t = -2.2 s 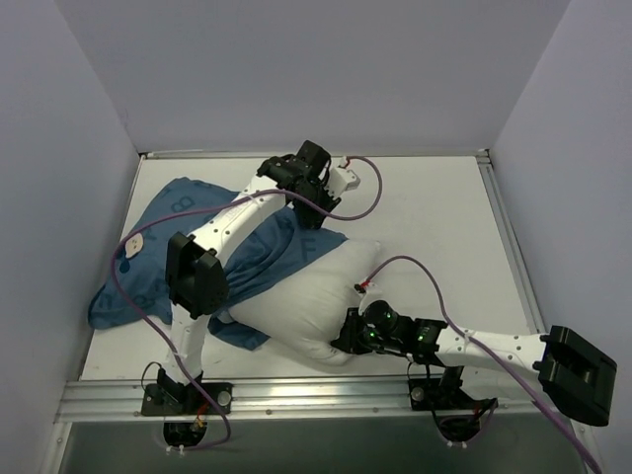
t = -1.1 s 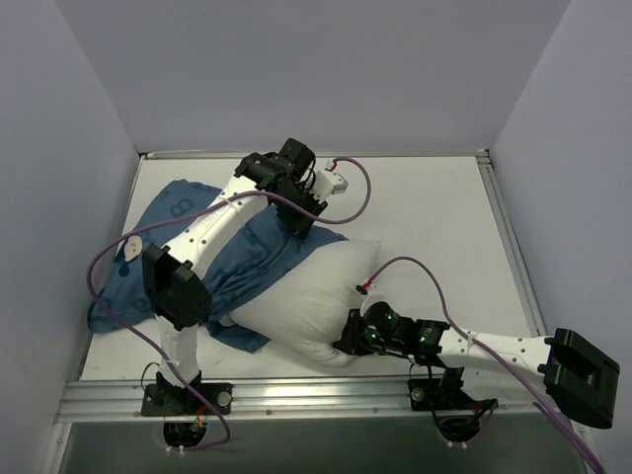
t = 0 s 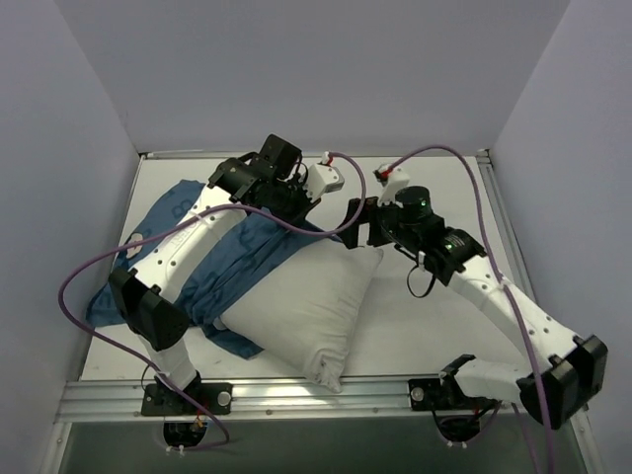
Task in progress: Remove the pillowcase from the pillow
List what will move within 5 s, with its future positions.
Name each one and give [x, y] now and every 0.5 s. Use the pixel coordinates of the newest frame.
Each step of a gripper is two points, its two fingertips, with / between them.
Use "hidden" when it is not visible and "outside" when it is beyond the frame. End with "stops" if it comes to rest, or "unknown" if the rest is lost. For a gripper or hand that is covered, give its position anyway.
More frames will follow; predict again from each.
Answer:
blue patterned pillowcase: [199, 260] [196, 260] [189, 260] [196, 271] [200, 273] [238, 261] [242, 259] [246, 257] [245, 257] [237, 247] [229, 239]
white pillow: [271, 285] [267, 288] [258, 286] [269, 293] [282, 290] [316, 260] [321, 255] [321, 255] [320, 255] [302, 249] [297, 243]
robot's left gripper: [302, 225]/[302, 225] [300, 223]/[300, 223] [285, 217]/[285, 217] [260, 209]/[260, 209] [236, 183]/[259, 199] [163, 205]/[192, 221] [153, 308]/[177, 326] [163, 313]/[163, 313] [156, 298]/[156, 298] [155, 292]/[155, 292] [132, 268]/[132, 268]
robot's right gripper: [336, 230]/[367, 223] [310, 268]/[333, 254] [310, 268]/[311, 268] [346, 274]/[348, 274] [354, 264]/[355, 264] [377, 222]/[379, 222] [376, 212]/[378, 212] [377, 211]/[379, 211] [371, 215]/[404, 215] [328, 259]/[357, 260] [347, 241]/[349, 242]

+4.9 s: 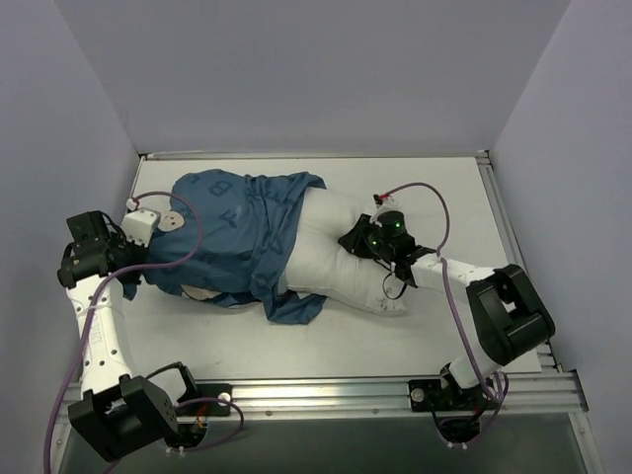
blue patterned pillowcase: [229, 242] [233, 212] [194, 185] [155, 229] [159, 235] [167, 227] [173, 225] [235, 180] [236, 151] [229, 139] [257, 210]
white pillow: [294, 244] [322, 233] [295, 219] [240, 238] [240, 239] [253, 236] [258, 233] [338, 200] [358, 183] [360, 178] [369, 206]
robot's left gripper: [138, 271]/[138, 271] [54, 183]/[54, 183] outside [94, 88]/[94, 88] [106, 100]/[106, 100] [95, 91]/[95, 91] [98, 91]/[98, 91] [71, 84]/[71, 84] [15, 48]/[15, 48] [1, 19]/[1, 19] [136, 126]/[136, 126]
robot's right gripper: [343, 244]/[345, 244] [386, 228]/[388, 229] [416, 222]/[418, 223] [426, 242]/[427, 242] [310, 271]/[334, 237] [287, 301]/[296, 271] [292, 259]/[292, 259] [373, 224]/[374, 224] [427, 201]/[427, 200] [429, 199]/[429, 199] [429, 221]/[430, 220]

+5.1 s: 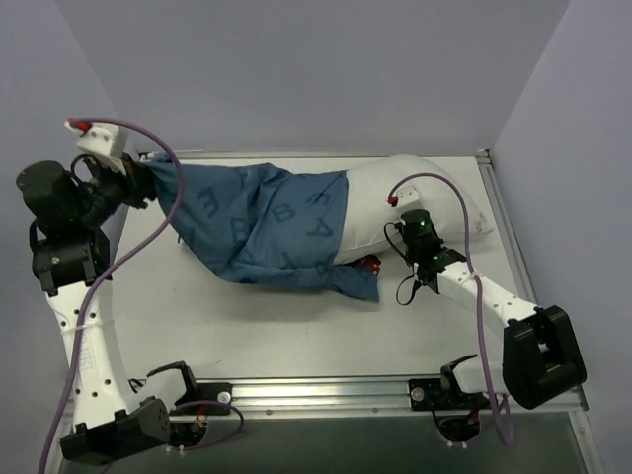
blue patterned pillowcase: [264, 226] [271, 245] [262, 261] [263, 259] [253, 255] [199, 232] [122, 216] [139, 211] [211, 228] stops
white pillow: [371, 212] [370, 226] [366, 232] [367, 231] [370, 231] [376, 226] [374, 221] [374, 222] [378, 225] [382, 230] [382, 233]
robot's left gripper: [157, 164]/[157, 164] [173, 260]/[195, 279] [192, 219]/[214, 242] [224, 212]/[244, 229] [196, 214]/[196, 214] [126, 175]/[126, 175] outside [114, 101]/[114, 101] [151, 178]/[183, 189] [146, 210]/[180, 221] [139, 280]/[176, 290]
robot's right gripper: [424, 229]/[425, 229] [411, 239]/[427, 232] [371, 181]/[401, 168] [364, 196]/[387, 194] [378, 205]/[387, 206] [386, 204]/[392, 205] [408, 203]/[413, 204] [414, 204]/[420, 206] [413, 204]/[429, 208] [410, 206]/[443, 213] [412, 219]/[447, 225]

